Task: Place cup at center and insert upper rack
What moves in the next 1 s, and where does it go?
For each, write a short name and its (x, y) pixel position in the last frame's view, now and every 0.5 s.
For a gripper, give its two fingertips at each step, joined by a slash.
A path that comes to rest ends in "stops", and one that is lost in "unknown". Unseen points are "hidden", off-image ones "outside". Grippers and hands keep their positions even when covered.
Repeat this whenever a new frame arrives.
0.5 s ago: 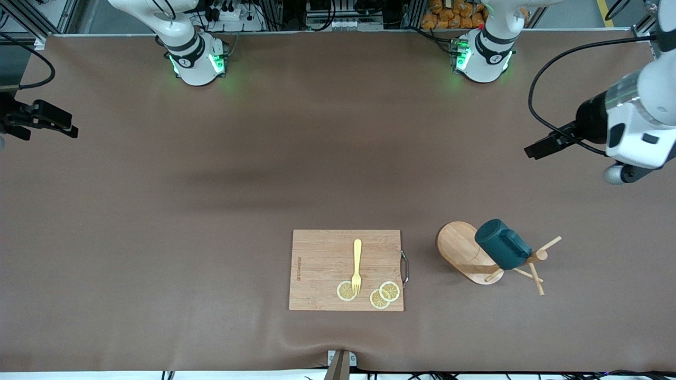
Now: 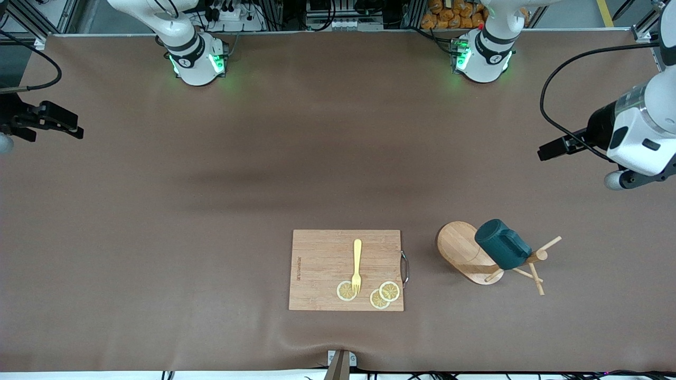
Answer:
robot's left gripper: (541, 156)/(580, 143) (549, 160)/(588, 152) (565, 149)/(606, 141)

